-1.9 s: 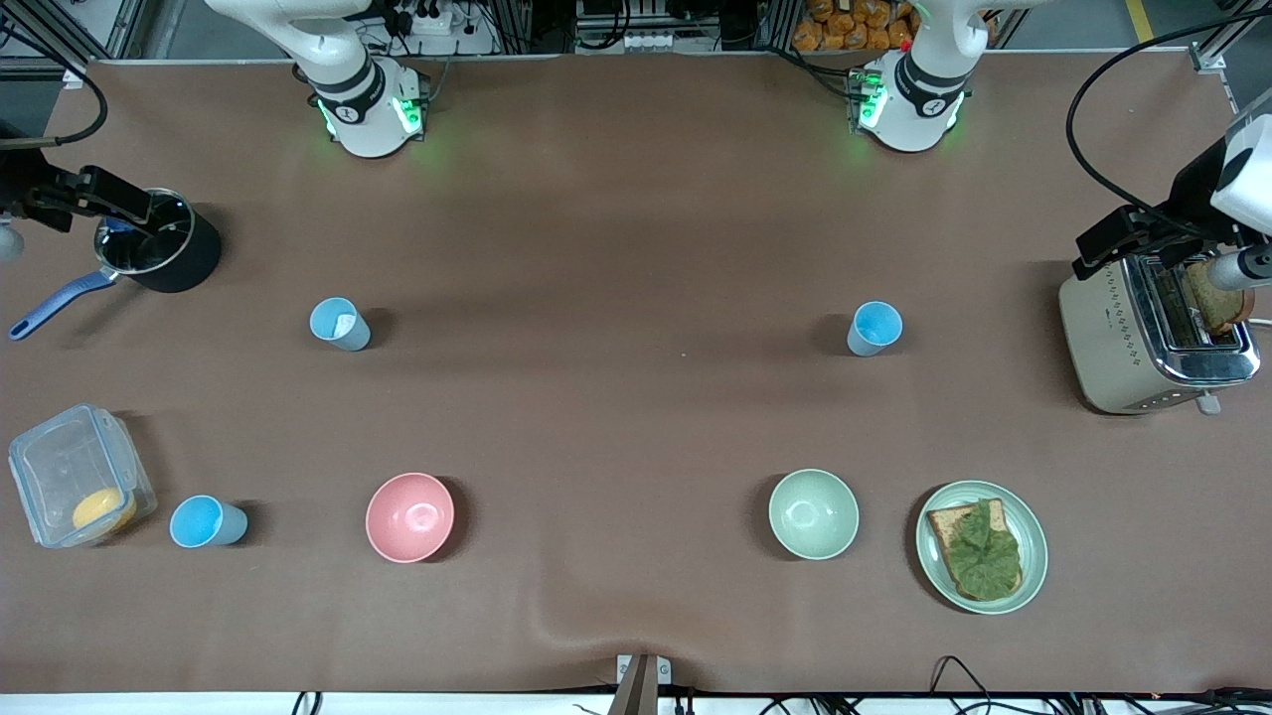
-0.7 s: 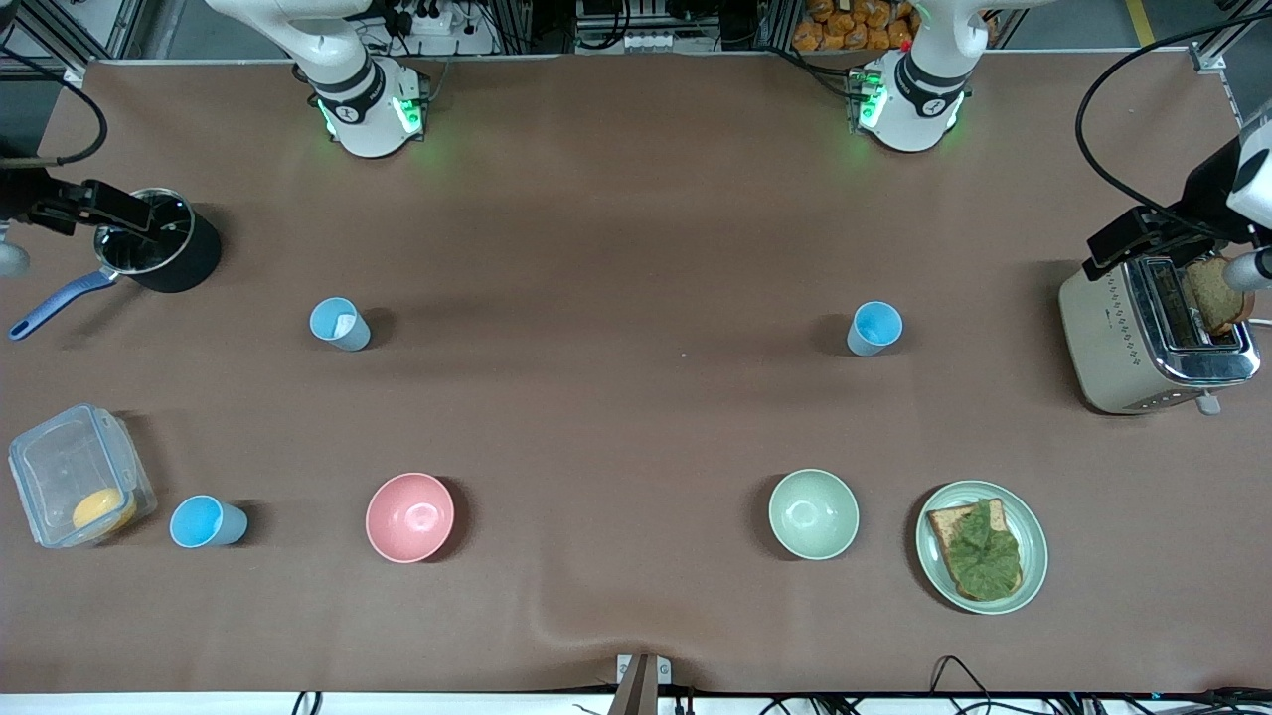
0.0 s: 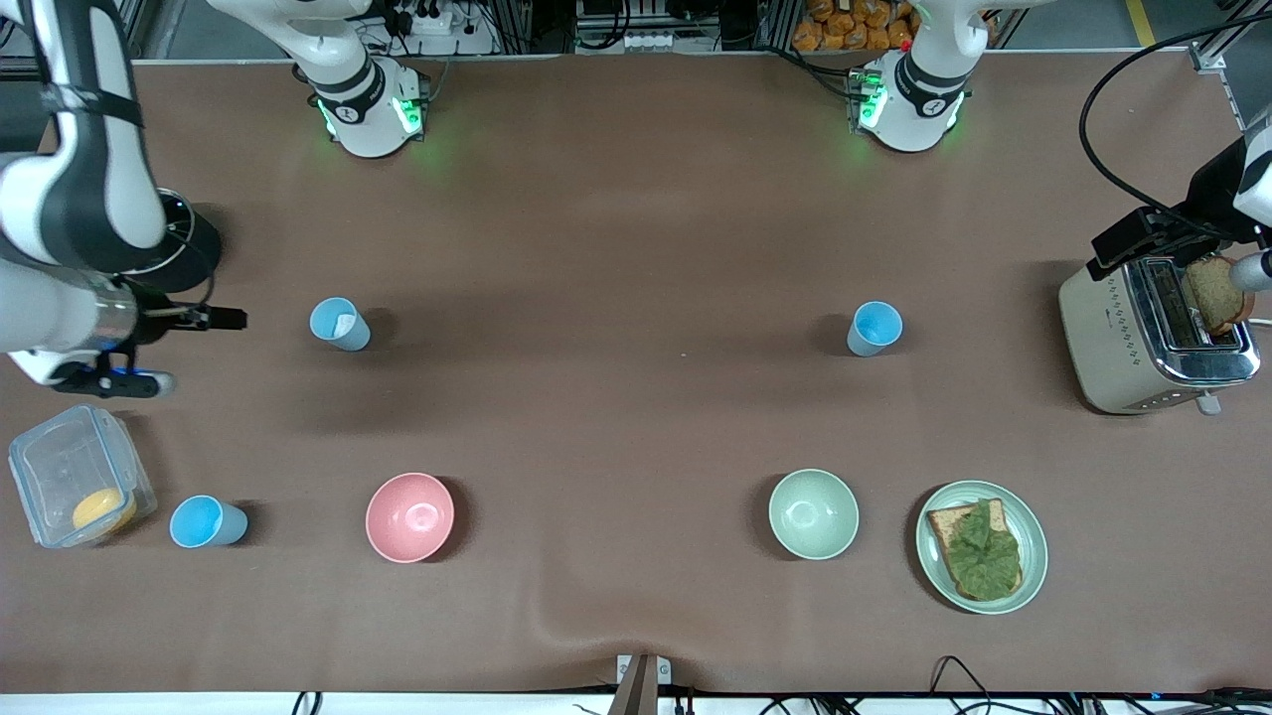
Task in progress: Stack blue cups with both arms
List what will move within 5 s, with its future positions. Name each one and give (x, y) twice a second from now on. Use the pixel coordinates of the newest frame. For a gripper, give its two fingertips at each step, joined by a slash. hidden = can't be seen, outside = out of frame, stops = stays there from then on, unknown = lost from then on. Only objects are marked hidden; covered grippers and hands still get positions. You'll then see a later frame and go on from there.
blue cup with white inside: (340, 324) (340, 324) (340, 324) (342, 324) (344, 324) (456, 325) (568, 328) (636, 346) (650, 350) stops
robot's right gripper: (179, 316)/(241, 319) (237, 333)/(292, 331) (265, 325)/(317, 321) (284, 323)/(322, 321) (317, 321)/(319, 321) (378, 323)/(379, 323) (560, 318)/(561, 318) (636, 335)/(638, 336) (573, 340)/(614, 355) (349, 362)/(410, 376) (179, 347)/(247, 354)

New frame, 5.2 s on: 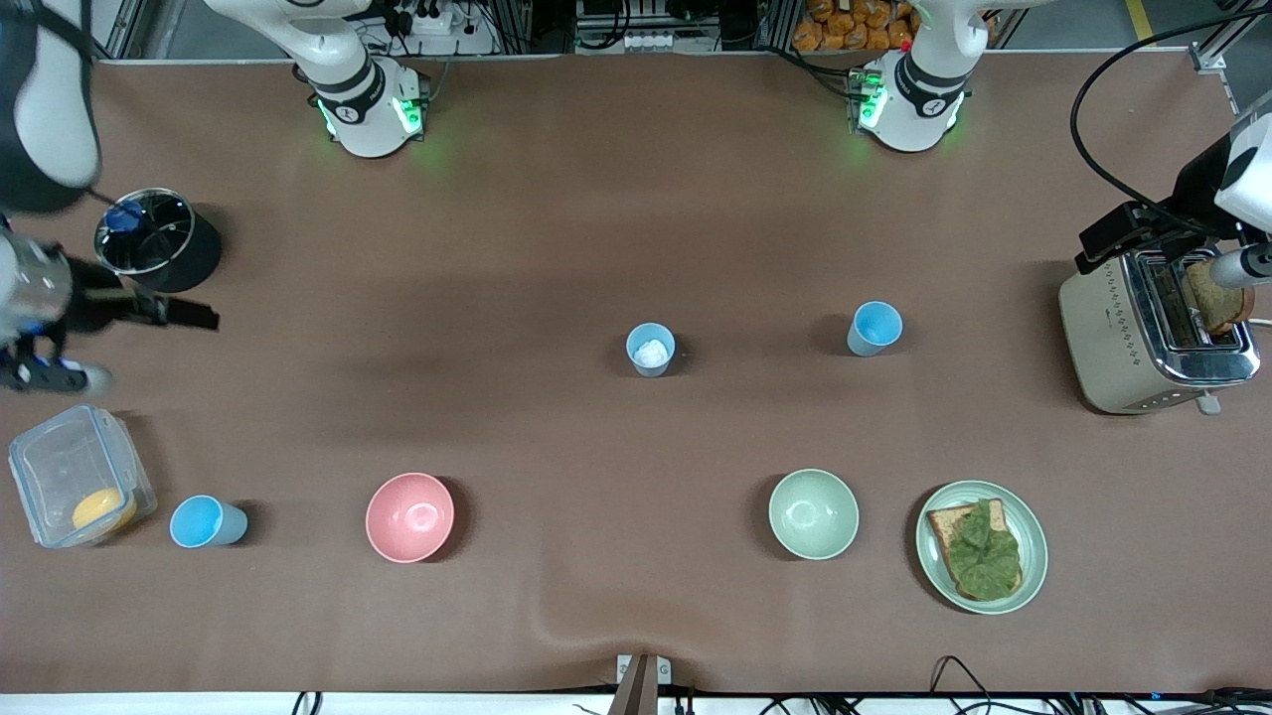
robot's left gripper: (1083, 267)/(1161, 255) (1081, 267)/(1159, 255) (1060, 267)/(1140, 259) (1048, 269)/(1128, 262) (1077, 248)/(1156, 236) (1031, 247)/(1108, 240) (1008, 248)/(1086, 242) (1008, 262)/(1085, 257) (962, 287)/(1033, 285) (893, 316)/(955, 316) (835, 320)/(890, 322)
robot's right gripper: (144, 313)/(213, 320) (42, 240)/(120, 251) (52, 241)/(131, 248) stops

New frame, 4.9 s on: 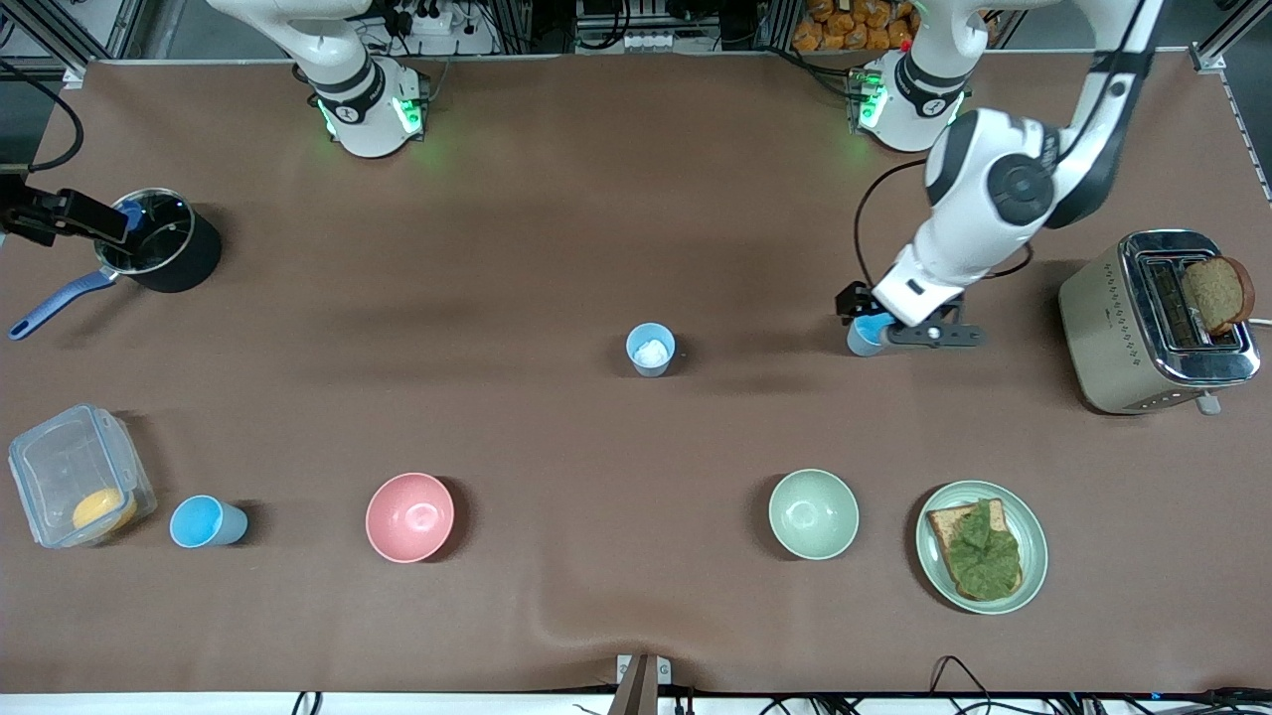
blue cup: (874, 328) (874, 328) (873, 330) (878, 333) (852, 329) (763, 307) (677, 306) (653, 334) (650, 341) stops
robot's left gripper: (846, 321)/(902, 322) (825, 321)/(878, 322) (827, 319)/(874, 319) (861, 327)/(873, 326) (865, 335)/(867, 335) (750, 297)/(753, 298) (651, 287)/(653, 288) (636, 308)/(638, 308) (639, 316)/(641, 316) (635, 317)/(637, 318) (627, 319)/(644, 321)

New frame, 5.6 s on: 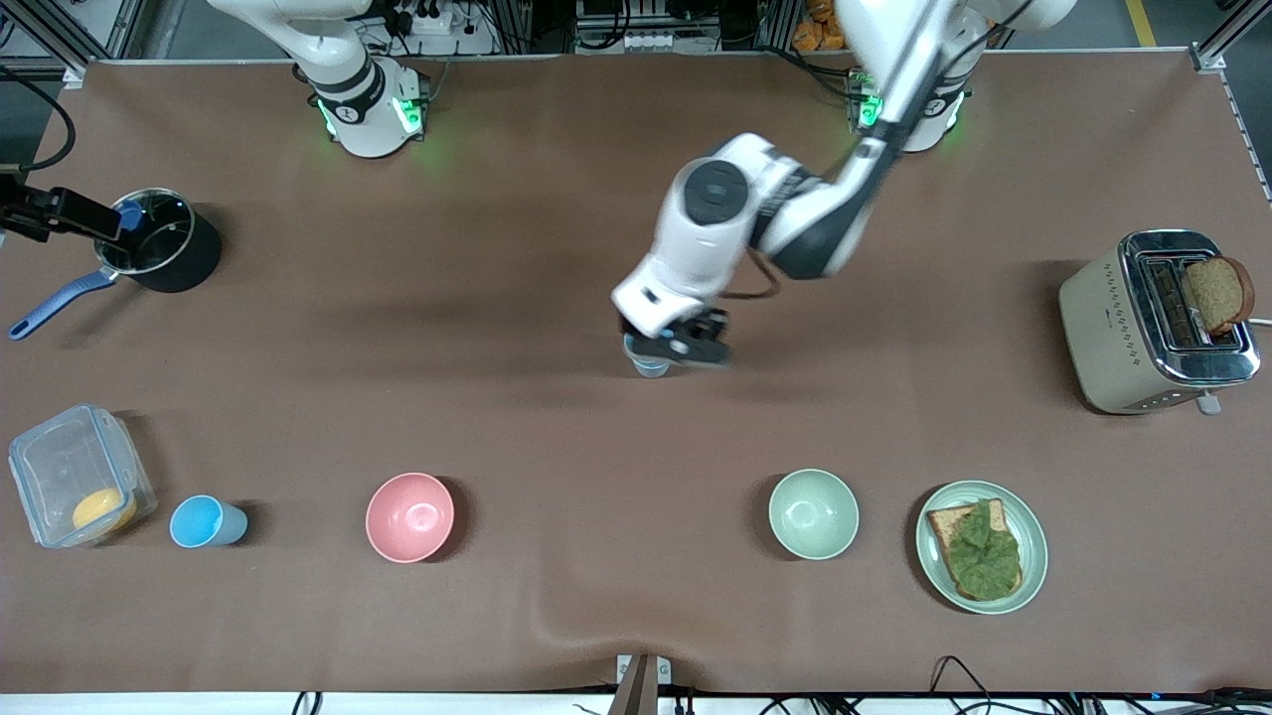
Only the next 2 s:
robot's left gripper: (641, 341)/(684, 346) (876, 332)/(944, 334) (1054, 243)/(1128, 234) (1076, 235)/(1153, 223) (1126, 287)/(1205, 271)

